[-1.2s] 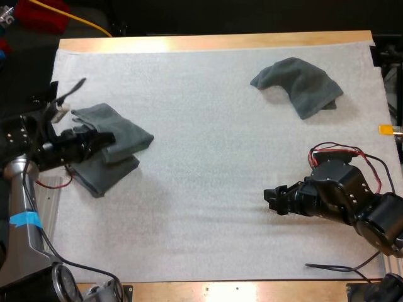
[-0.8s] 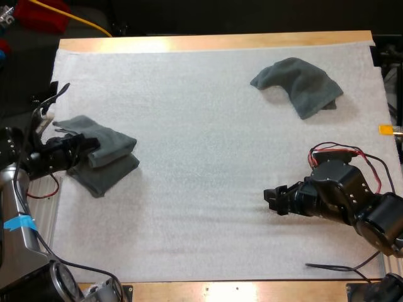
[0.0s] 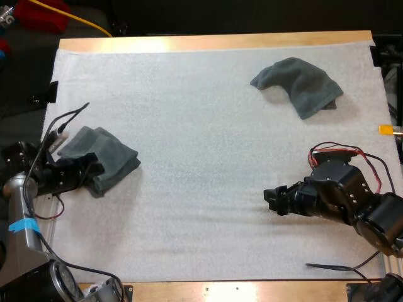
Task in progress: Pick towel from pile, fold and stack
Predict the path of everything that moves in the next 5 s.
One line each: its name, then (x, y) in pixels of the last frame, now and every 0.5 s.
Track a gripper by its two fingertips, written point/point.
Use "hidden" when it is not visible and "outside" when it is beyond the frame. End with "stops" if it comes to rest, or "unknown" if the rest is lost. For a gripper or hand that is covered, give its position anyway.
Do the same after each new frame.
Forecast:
folded gray towel: (98, 155) (96, 163) stops
robot's left gripper: (100, 164)/(100, 163) (79, 182)/(96, 165) (64, 158)/(88, 143) (62, 158)/(91, 147) (80, 161)/(106, 151) (90, 163)/(115, 154) (90, 149)/(115, 140) (76, 137)/(105, 129) (98, 142)/(128, 141) (97, 153)/(129, 153) (89, 165)/(123, 167)
robot's right gripper: (266, 194)/(292, 180) (266, 194)/(292, 180) (266, 194)/(292, 180) (266, 194)/(292, 180) (266, 194)/(292, 180) (266, 194)/(292, 180) (266, 194)/(292, 180) (263, 189)/(289, 174) (277, 176)/(305, 159) (337, 162)/(371, 156) (366, 165)/outside

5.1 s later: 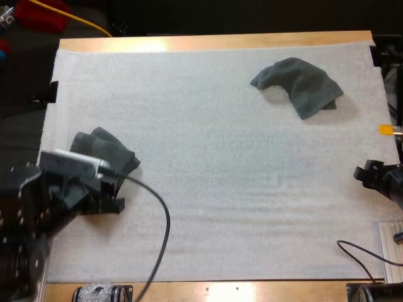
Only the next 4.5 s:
robot's left gripper: (86, 168)/(121, 171) (71, 198)/(110, 206) (61, 254)/(104, 267) (66, 281)/(108, 294) (87, 263)/(124, 276) (91, 226)/(127, 236) (101, 220)/(134, 230) stops
robot's right gripper: (371, 166)/outside (390, 176)/outside outside outside outside (392, 206)/outside (377, 213)/outside (372, 219)/outside stops

